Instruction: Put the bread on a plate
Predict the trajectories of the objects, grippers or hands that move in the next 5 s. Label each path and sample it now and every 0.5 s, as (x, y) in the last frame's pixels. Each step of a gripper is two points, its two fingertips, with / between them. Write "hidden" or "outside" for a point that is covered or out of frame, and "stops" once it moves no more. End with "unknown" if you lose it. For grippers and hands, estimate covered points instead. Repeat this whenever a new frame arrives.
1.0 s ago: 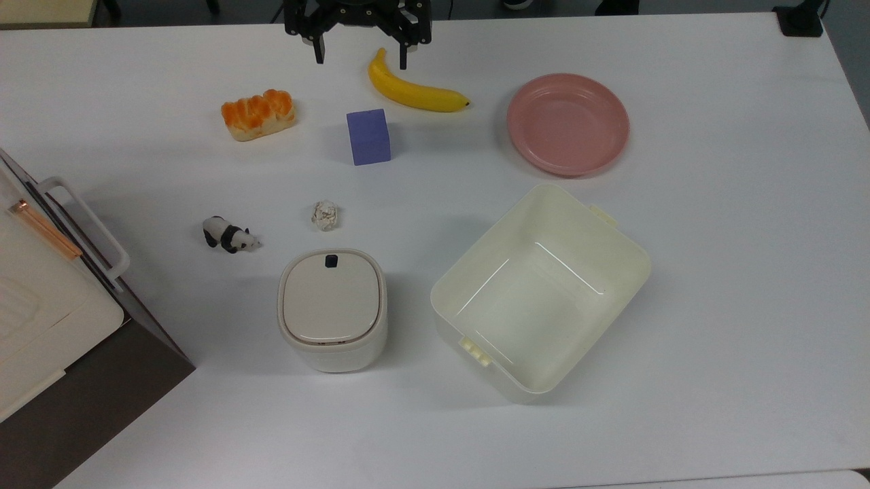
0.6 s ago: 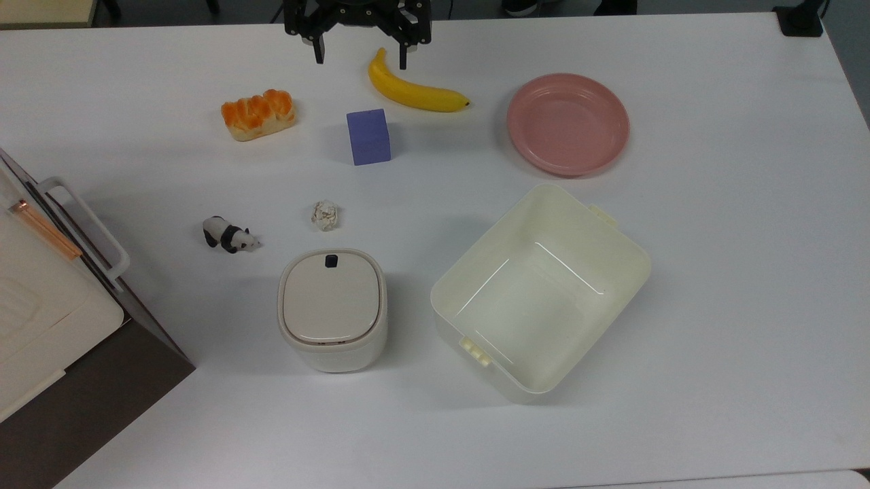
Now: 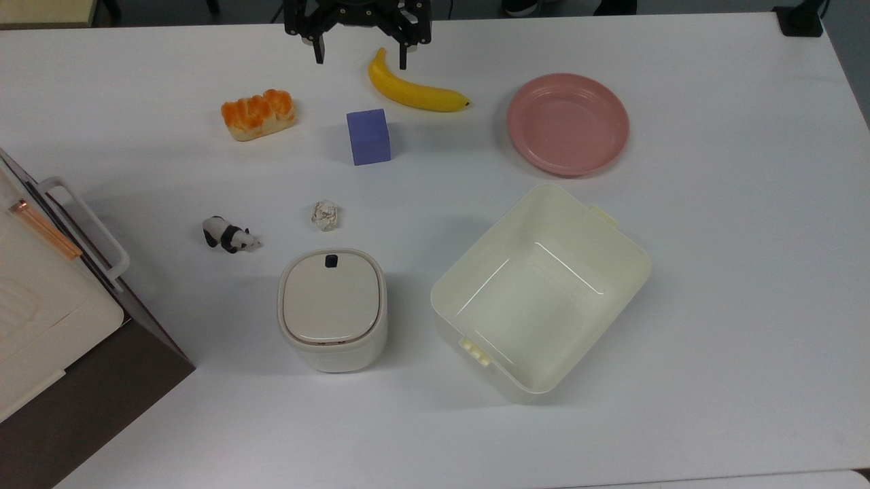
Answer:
orange-topped bread loaf: (258, 115) (258, 115) (258, 115) (258, 115) (258, 115) (258, 115) (258, 115) (259, 115) (253, 121) (280, 132) (381, 141)
gripper: (324, 57)/(399, 63) (306, 56)/(381, 64) (227, 33)/(300, 50) outside outside/(233, 11) (206, 44)/(236, 77) (235, 96)/(261, 132) (243, 105)/(267, 136) (245, 115)/(259, 134) (250, 125)/(268, 143) (361, 141)/(393, 152)

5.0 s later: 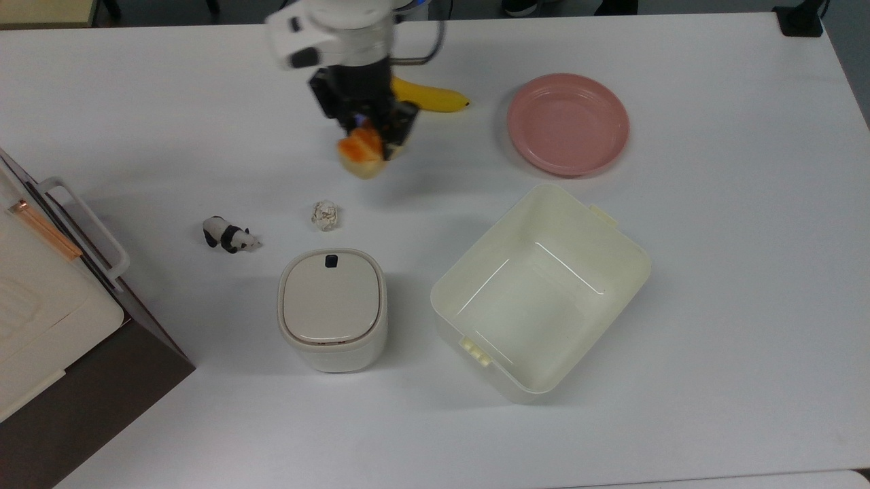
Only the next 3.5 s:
orange-topped bread loaf: (371, 144) (486, 112) (576, 88) (598, 95) (594, 118) (591, 125) stops
gripper: (352, 142)/(382, 154) (462, 114)/(500, 116) (553, 89)/(589, 84) (583, 98)/(616, 90) (565, 115)/(615, 104) (506, 129)/(565, 127) (388, 76)/(458, 81) (317, 51)/(390, 59)

